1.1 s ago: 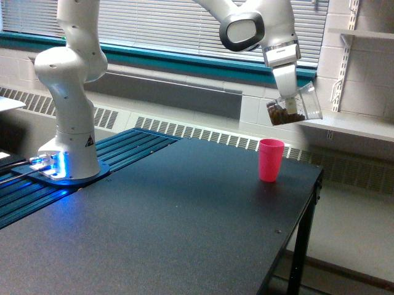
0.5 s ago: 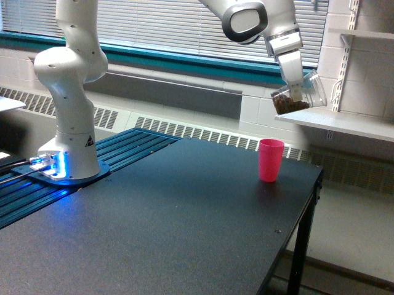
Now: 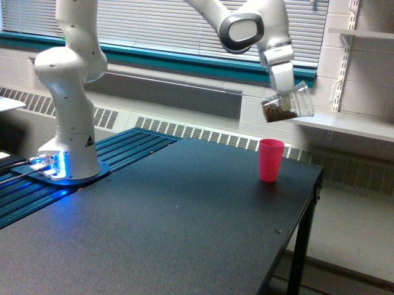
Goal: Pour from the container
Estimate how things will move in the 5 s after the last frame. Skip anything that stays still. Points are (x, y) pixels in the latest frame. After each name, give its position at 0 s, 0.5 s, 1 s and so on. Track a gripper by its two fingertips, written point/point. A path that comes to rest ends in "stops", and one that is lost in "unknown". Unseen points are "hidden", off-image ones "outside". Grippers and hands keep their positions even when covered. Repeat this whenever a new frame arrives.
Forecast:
clear plastic cup: (288, 104) (275, 106) (269, 104) (262, 113) (256, 122) (255, 126) stops
brown beans: (277, 114) (265, 115) (260, 113) (253, 120) (248, 129) (247, 133) (249, 133) (253, 135) (256, 136) (258, 137) (265, 141)
gripper: (286, 107)/(286, 107) (273, 109)/(272, 109) (268, 105)/(267, 105) (260, 115)/(260, 115) (254, 125)/(253, 125) (251, 130)/(251, 130) (254, 128)/(253, 128) (254, 129)/(254, 129) (256, 129)/(256, 129) (256, 128)/(255, 128) (253, 129)/(252, 129)

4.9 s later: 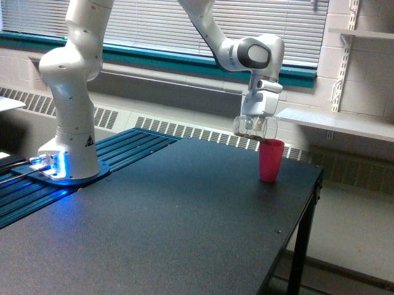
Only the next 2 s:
clear plastic cup: (256, 128) (260, 125) (262, 125) (261, 125) (264, 122)
gripper: (253, 129)/(253, 129) (257, 126)/(256, 126) (259, 126)/(258, 126) (259, 127)/(258, 127) (262, 122)/(261, 122)

